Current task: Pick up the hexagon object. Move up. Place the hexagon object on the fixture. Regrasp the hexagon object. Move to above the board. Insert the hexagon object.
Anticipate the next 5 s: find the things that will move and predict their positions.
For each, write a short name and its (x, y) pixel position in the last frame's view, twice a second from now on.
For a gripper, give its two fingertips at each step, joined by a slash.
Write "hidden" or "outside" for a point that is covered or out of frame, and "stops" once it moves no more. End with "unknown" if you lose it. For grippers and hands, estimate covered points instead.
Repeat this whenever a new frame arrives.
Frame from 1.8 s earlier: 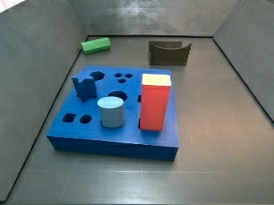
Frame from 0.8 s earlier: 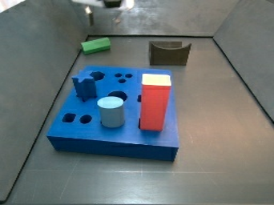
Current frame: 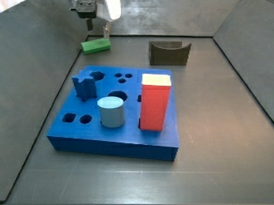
gripper: (107, 38)/(92, 31) (109, 39)/(98, 31) (106, 45)/(100, 35) (107, 48)/(99, 38) (103, 55)/(95, 45) (103, 54)/(96, 43) (105, 48)/(98, 38) (109, 52)/(101, 42) (109, 53)/(101, 43) (106, 50)/(102, 46) (105, 50)/(101, 45)

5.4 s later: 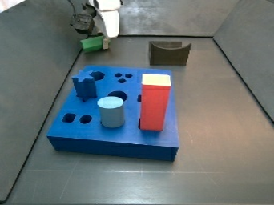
green hexagonal peg: (95, 44) (95, 36) (94, 28) (93, 19) (90, 7) (91, 0) (100, 1) (116, 4) (131, 5) (142, 2) (150, 0)
gripper: (106, 48)/(102, 44) (105, 40)/(101, 36) (105, 32)/(101, 29) (105, 23)/(100, 20) (103, 12)/(99, 9) outside (115, 1)/outside (128, 3)/(116, 2) (141, 4)/(128, 4) (149, 2)/(137, 3) (157, 2)/(145, 2)

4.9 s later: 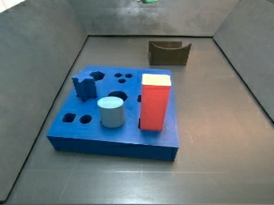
green hexagonal peg: (148, 0) (156, 0) (163, 0) (169, 0) (171, 6) (172, 26) (171, 39) (171, 42) stops
gripper: (155, 2)/(143, 2) (164, 2)/(151, 2) (170, 2)/(158, 2) (176, 2)/(163, 2) (175, 15)/(163, 15) (174, 35)/(163, 35) (179, 50)/(159, 50) (184, 38)/(159, 37) (188, 20)/(161, 20) (193, 8)/(163, 6) (197, 2)/outside

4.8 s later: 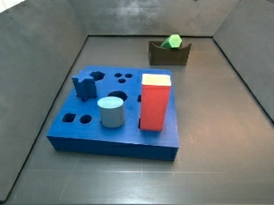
green hexagonal peg: (171, 43) (171, 43) (171, 43) (171, 43) (171, 43) (171, 43) (171, 43) (171, 43) (170, 43) (168, 37) (169, 17)
gripper: (196, 1)/outside (196, 2)/outside (194, 1)/outside outside outside outside (186, 12)/(158, 11) (182, 30)/(156, 30) (181, 45)/(156, 45) (174, 40)/(163, 40) (175, 17)/(164, 18)

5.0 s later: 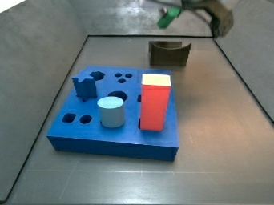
green hexagonal peg: (169, 17) (167, 0) hidden hidden hidden hidden (132, 27) (114, 46) (100, 56) (94, 56) (93, 63)
gripper: (175, 17)/(164, 18) outside outside outside outside outside (149, 15)/(126, 13) (123, 43)/(106, 41) (110, 55)/(94, 53) (99, 52)/(85, 49) (99, 59)/(87, 56)

